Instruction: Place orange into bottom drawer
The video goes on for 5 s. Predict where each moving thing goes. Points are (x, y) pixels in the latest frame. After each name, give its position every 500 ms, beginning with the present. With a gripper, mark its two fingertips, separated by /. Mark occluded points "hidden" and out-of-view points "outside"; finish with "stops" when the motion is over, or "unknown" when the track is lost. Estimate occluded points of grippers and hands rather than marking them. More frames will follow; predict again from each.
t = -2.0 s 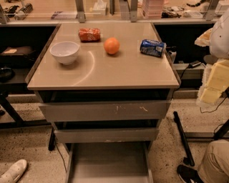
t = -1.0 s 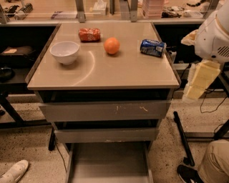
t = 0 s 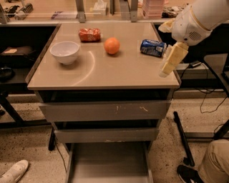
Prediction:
robot gripper: (163, 75)/(159, 29) (159, 72)/(156, 29) (152, 70)/(151, 31) (144, 67)/(146, 32) (136, 64)/(141, 34) (132, 58)/(138, 30) (123, 58)/(135, 30) (120, 61)/(134, 35) (118, 63)/(132, 38) (109, 62)/(123, 38) (102, 61)/(119, 35)

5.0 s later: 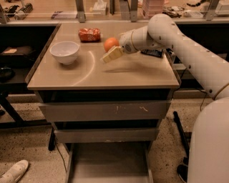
orange: (112, 46) (112, 46) (112, 46) (111, 46) (109, 48) (109, 49) (109, 49) (115, 60) (121, 72) (128, 85) (135, 101)
robot gripper: (102, 61)/(119, 35) (100, 59)/(117, 35) (99, 57)/(116, 34) (100, 54)/(112, 36) (101, 51)/(108, 40) (101, 52)/(108, 40) (101, 52)/(108, 41) (106, 65)/(114, 51) (112, 77)/(120, 60) (117, 93)/(126, 73) (122, 109)/(133, 87)

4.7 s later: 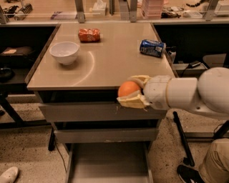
orange: (130, 92) (137, 106) (138, 115) (135, 127) (132, 146) (134, 149) (136, 153) (134, 156) (125, 160) (122, 159) (119, 157)
robot gripper: (118, 99)/(128, 79) (125, 114)/(136, 92) (125, 124)/(137, 101) (123, 135)/(134, 113) (122, 155)/(130, 133) (124, 158)/(132, 137) (126, 161)/(134, 141) (124, 164)/(133, 145) (117, 168)/(125, 150) (114, 165)/(122, 149) (112, 163)/(119, 148)

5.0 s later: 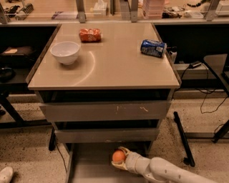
orange: (119, 157) (124, 156) (132, 153) (139, 151) (139, 152) (138, 154) (137, 159) (135, 165) (129, 166) (125, 164) (122, 163)
robot gripper: (112, 163)/(119, 148) (117, 161)/(124, 147) (125, 158)/(132, 145) (133, 157)/(138, 142) (134, 159)/(136, 144) (133, 161)/(134, 146) (133, 166)/(133, 151) (131, 174)/(130, 157) (125, 174)/(125, 158) (120, 172)/(121, 156) (118, 170)/(120, 155)

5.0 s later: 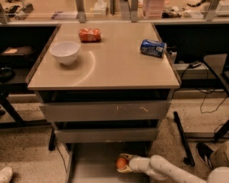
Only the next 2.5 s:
robot gripper: (118, 170)/(120, 155) (116, 170)/(118, 155) (115, 169)/(117, 155) (114, 168)/(116, 154) (114, 170)/(118, 150) (114, 173)/(120, 147)

